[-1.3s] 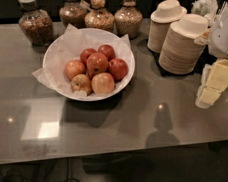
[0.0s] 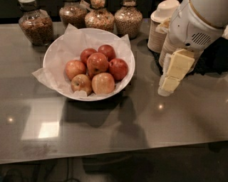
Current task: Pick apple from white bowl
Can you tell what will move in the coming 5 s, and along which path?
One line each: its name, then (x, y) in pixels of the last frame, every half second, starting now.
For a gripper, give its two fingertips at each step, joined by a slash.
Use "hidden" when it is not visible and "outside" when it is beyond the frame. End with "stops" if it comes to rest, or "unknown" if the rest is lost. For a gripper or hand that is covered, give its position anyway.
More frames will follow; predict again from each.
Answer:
robot gripper with yellow fingers: (163, 93)/(157, 30) (163, 93)/(159, 30) (142, 86)/(141, 30) (115, 76)/(117, 29) (103, 73)/(105, 28) (97, 73)/(98, 29) (94, 74)/(95, 33) (92, 76)/(92, 39) (92, 79)/(91, 45) (92, 82)/(90, 49) (91, 82)/(90, 51)

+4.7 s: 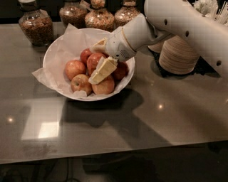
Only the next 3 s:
red apple: (98, 63) (98, 63) (98, 62) (98, 62) (98, 62) (92, 56) (81, 43)
robot gripper with yellow fingers: (92, 82)/(90, 50) (90, 80)/(90, 52) (89, 73)/(89, 53) (89, 72)/(89, 53) (89, 72)/(89, 53) (84, 66)/(83, 47) (73, 55)/(71, 33)

